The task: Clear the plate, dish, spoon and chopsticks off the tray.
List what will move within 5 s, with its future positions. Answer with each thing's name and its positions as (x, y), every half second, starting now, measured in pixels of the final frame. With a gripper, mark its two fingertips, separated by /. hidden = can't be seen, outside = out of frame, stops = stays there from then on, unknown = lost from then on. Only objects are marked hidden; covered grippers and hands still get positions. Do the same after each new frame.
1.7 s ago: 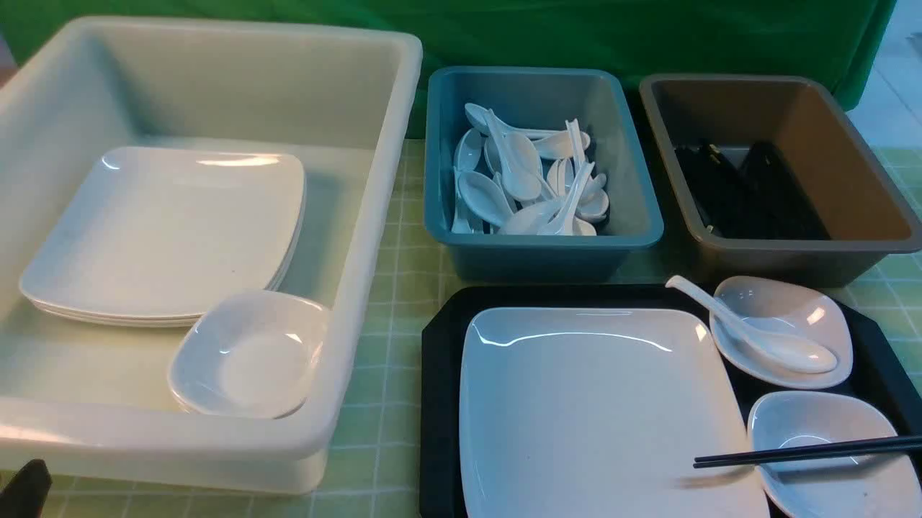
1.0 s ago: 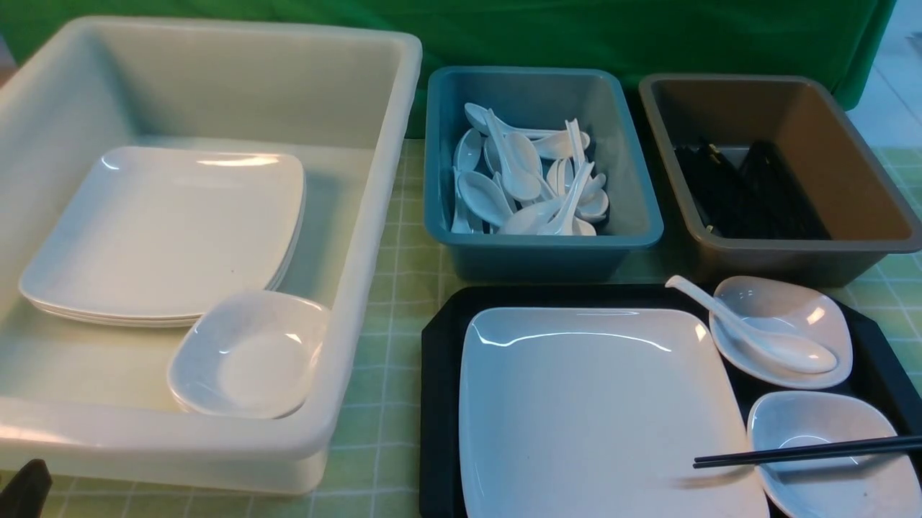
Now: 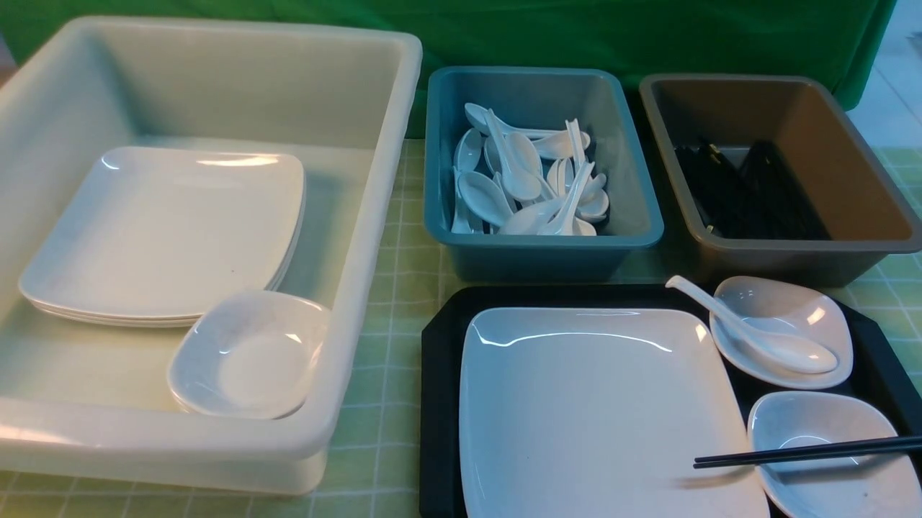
black chopsticks: (818, 452) (818, 452) (818, 452) (818, 452) (818, 452) (818, 453) (825, 442) (842, 323) (843, 132) (795, 132) (753, 195)
robot's left gripper: outside outside (3, 251)/(3, 251) (259, 305)/(259, 305) (386, 400)/(386, 400) (381, 392)/(381, 392) (373, 382)/(373, 382) (385, 337)/(385, 337) (500, 131)/(500, 131) (663, 193)/(663, 193) (477, 178)/(477, 178)
robot's right gripper: outside outside outside outside (849, 469)/(865, 432) (817, 484)/(829, 422) (827, 476)/(828, 467) (819, 386)/(823, 377) (831, 26)/(839, 21) (767, 104)/(778, 100) (789, 138)/(826, 129)

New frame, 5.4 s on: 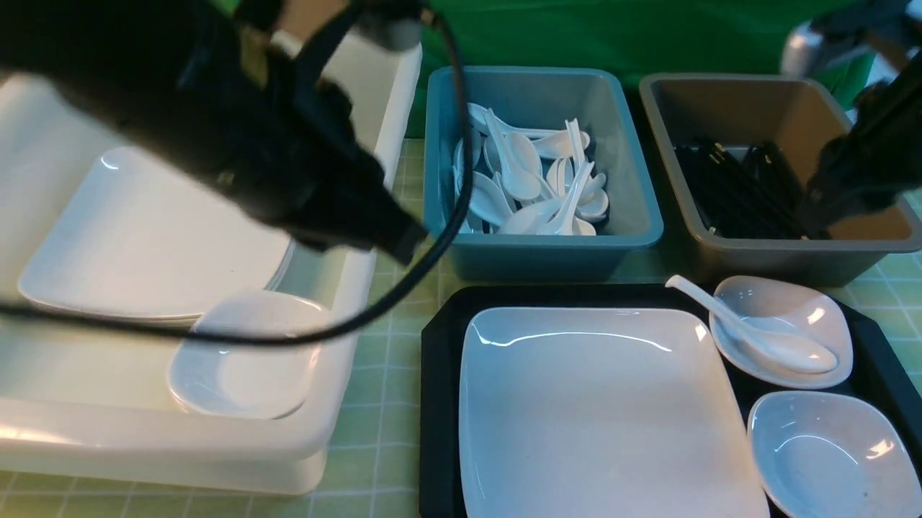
white soup spoon: (761, 334) (761, 334) (761, 334) (761, 334) (778, 348) (746, 247) (644, 127) (579, 191) (571, 200) stops
robot's left gripper: (372, 225)/(372, 225) (333, 317)/(333, 317) (365, 286)/(365, 286) (391, 271)/(391, 271) (400, 246)/(400, 246) (440, 113)/(440, 113) (480, 216)/(480, 216) (455, 256)/(455, 256) (424, 356)/(424, 356) (419, 353)/(419, 353) (362, 291)/(362, 291)
robot's right gripper: (800, 220)/(816, 212) (660, 301)/(690, 268) (671, 307)/(702, 274) (673, 297)/(687, 281) (684, 300)/(692, 292) (686, 142)/(699, 135) (574, 54)/(586, 51) (691, 127)/(702, 122) outside/(833, 470) outside/(844, 509) (849, 509)/(852, 502)

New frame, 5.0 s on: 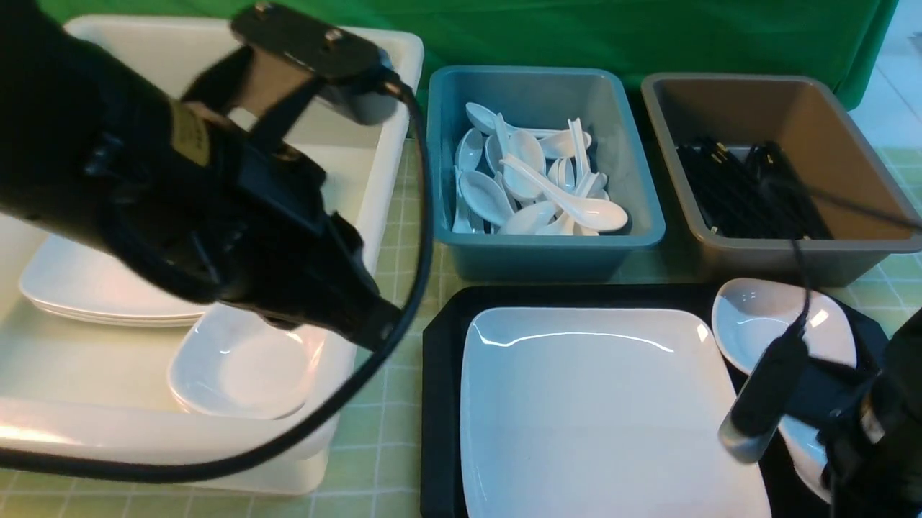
small white dish: (850, 455) (723, 250) (395, 201) (233, 297) (249, 348) stops
small white dish: (782, 334) (782, 334) (782, 334) (782, 334) (782, 334) (782, 334) (783, 335) (800, 334) (768, 320) (468, 272) (231, 266)
robot's left gripper: (362, 291)/(362, 291) (195, 190)/(195, 190) outside outside (36, 255)/(36, 255) (251, 305)/(251, 305) (304, 333)/(304, 333) (302, 334)/(302, 334) (302, 320)/(302, 320) (114, 230)/(114, 230) outside
robot's right gripper: (849, 509)/(852, 502) (795, 257)/(798, 254) (300, 225)/(303, 222) (214, 337)/(237, 309) (406, 154)/(414, 144) (823, 316)/(865, 280) (772, 410)/(803, 363) (773, 401)/(780, 388) (818, 320)/(821, 316) (490, 94)/(494, 90) (212, 289)/(215, 285)

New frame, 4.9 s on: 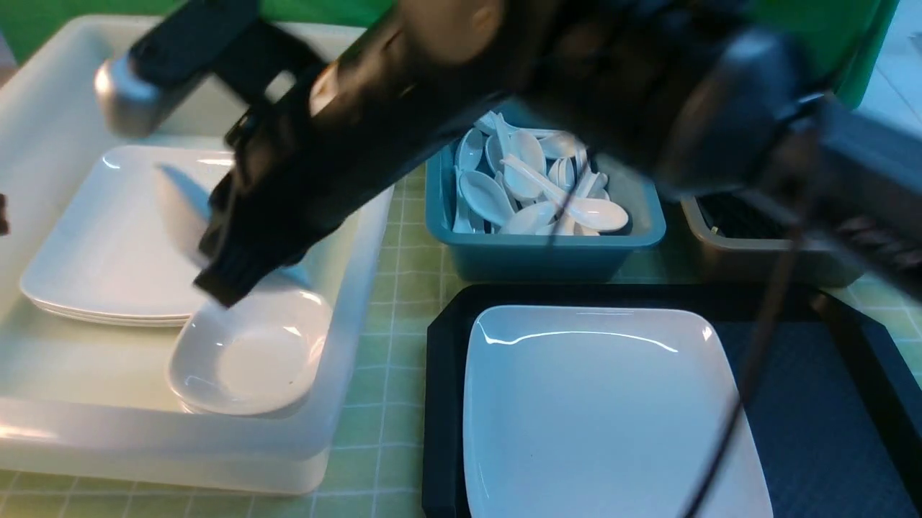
small white dish: (228, 233) (241, 337) (245, 344) stops
white square plate: (609, 419) (609, 419) (609, 419) (609, 419) (605, 419) (613, 406) (684, 337) (685, 190) (497, 29) (205, 23) (155, 132)
robot's left gripper: outside outside (184, 308)/(184, 308) (241, 332)/(241, 332) (233, 327)/(233, 327) (233, 326)/(233, 326) (233, 321)/(233, 321) (207, 299)/(207, 299) outside outside outside
robot's right gripper: (217, 254)/(221, 250) (224, 343)/(261, 297) (657, 87)/(658, 87) (767, 399)/(799, 415) (701, 446)/(731, 458) (730, 439)/(734, 440) (824, 296)/(827, 295) (861, 150)/(865, 149) outside outside (272, 106)/(275, 107)

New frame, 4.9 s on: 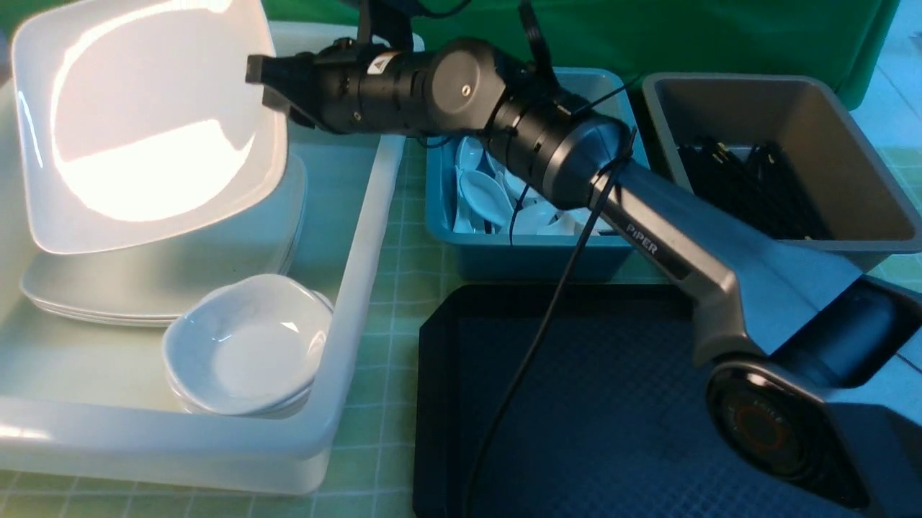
white square plate: (150, 115) (176, 201) (171, 210) (166, 218) (161, 226) stops
robot's left gripper: outside outside outside (137, 165)/(138, 165) (306, 167)/(306, 167) (253, 263)/(253, 263) (259, 198)/(259, 198) (298, 252)/(299, 252) (270, 223)/(270, 223) (257, 25)/(257, 25) outside
robot's right gripper: (272, 92)/(276, 93) (264, 97)/(289, 108) (340, 61)/(345, 62) outside (817, 134)/(820, 132) (815, 104)/(818, 102) (815, 102)/(817, 100) (808, 83)/(810, 82) (802, 74)/(804, 72) outside outside

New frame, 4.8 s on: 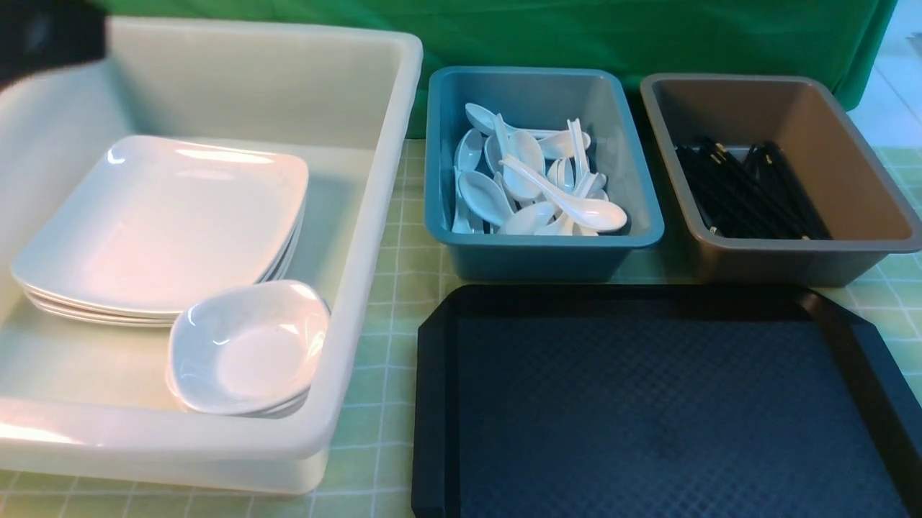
robot's left gripper: (79, 29)/(80, 29) outside outside outside outside outside outside outside outside outside outside/(2, 459)

